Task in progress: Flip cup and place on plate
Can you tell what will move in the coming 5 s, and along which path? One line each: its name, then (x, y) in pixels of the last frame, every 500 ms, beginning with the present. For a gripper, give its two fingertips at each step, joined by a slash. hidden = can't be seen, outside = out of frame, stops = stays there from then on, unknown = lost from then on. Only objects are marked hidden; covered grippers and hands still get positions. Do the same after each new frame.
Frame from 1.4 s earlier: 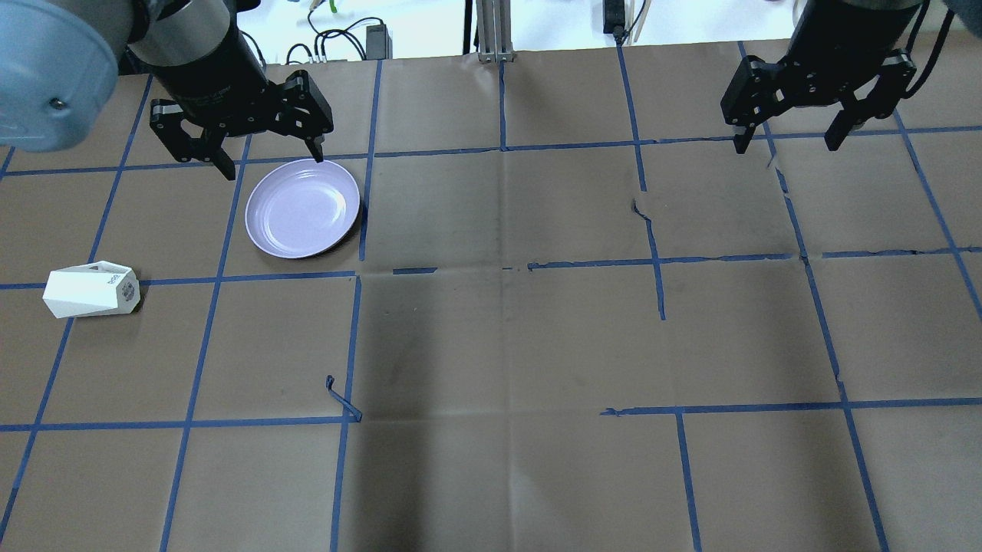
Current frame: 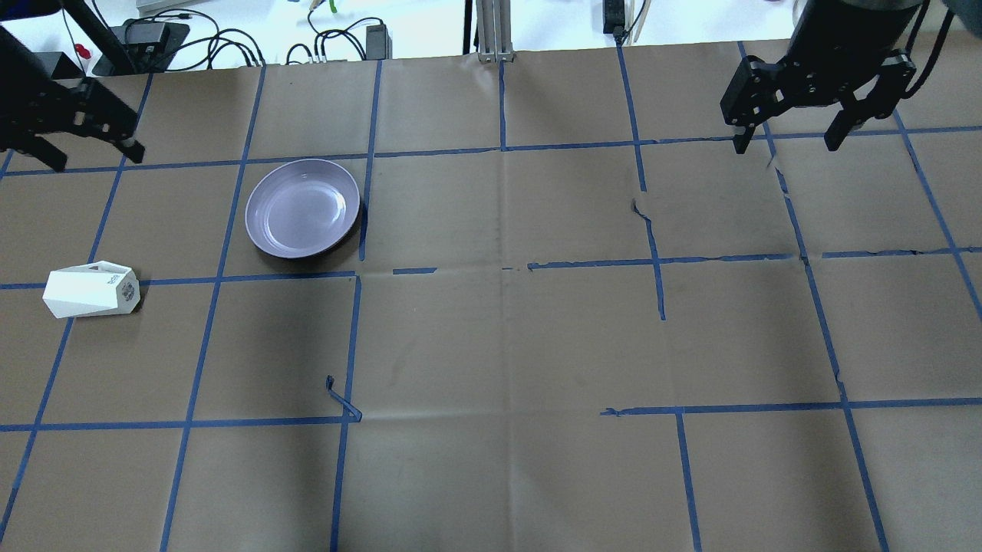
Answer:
white faceted cup: (92, 290) (92, 290) (92, 290) (92, 290) (92, 290) (92, 290) (92, 290) (89, 287) (72, 273) (38, 247) (89, 205)
robot's left gripper: (74, 163)/(146, 155) outside outside outside (15, 287)/(13, 270) (62, 293)/(46, 272) (72, 292)/(54, 272) (74, 280)/(68, 272) (50, 256)/(49, 254) outside (49, 159)/(49, 156)

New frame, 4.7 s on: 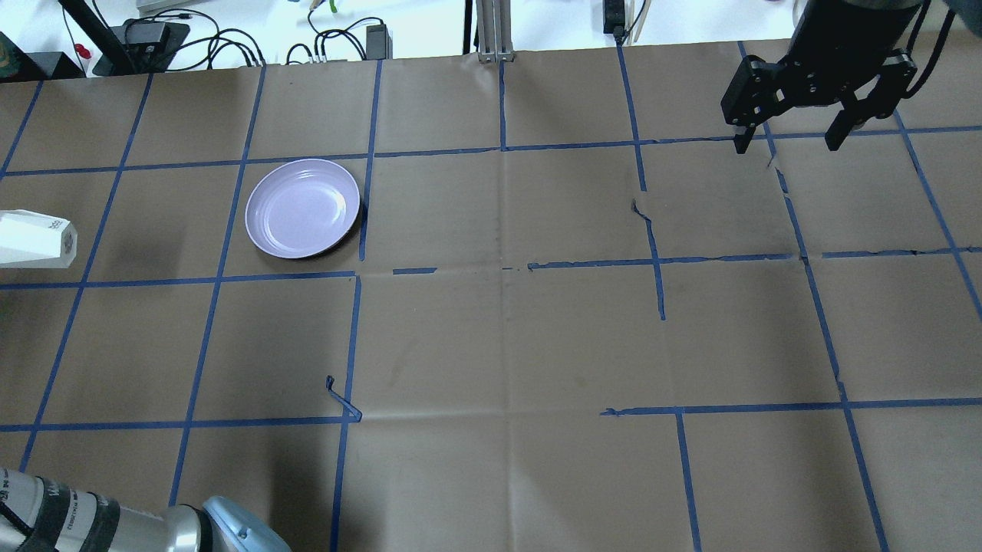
white faceted cup: (28, 239) (117, 190) (205, 140) (249, 161) (289, 187) stops
robot's left gripper: outside (85, 144)/(87, 142) (214, 111)/(218, 110) (275, 132)/(279, 131) (304, 169)/(307, 169) (310, 177)/(314, 177) (288, 176)/(322, 175) (250, 175)/(312, 170) (264, 174)/(335, 162) (264, 180)/(342, 172) (240, 180)/(319, 171)

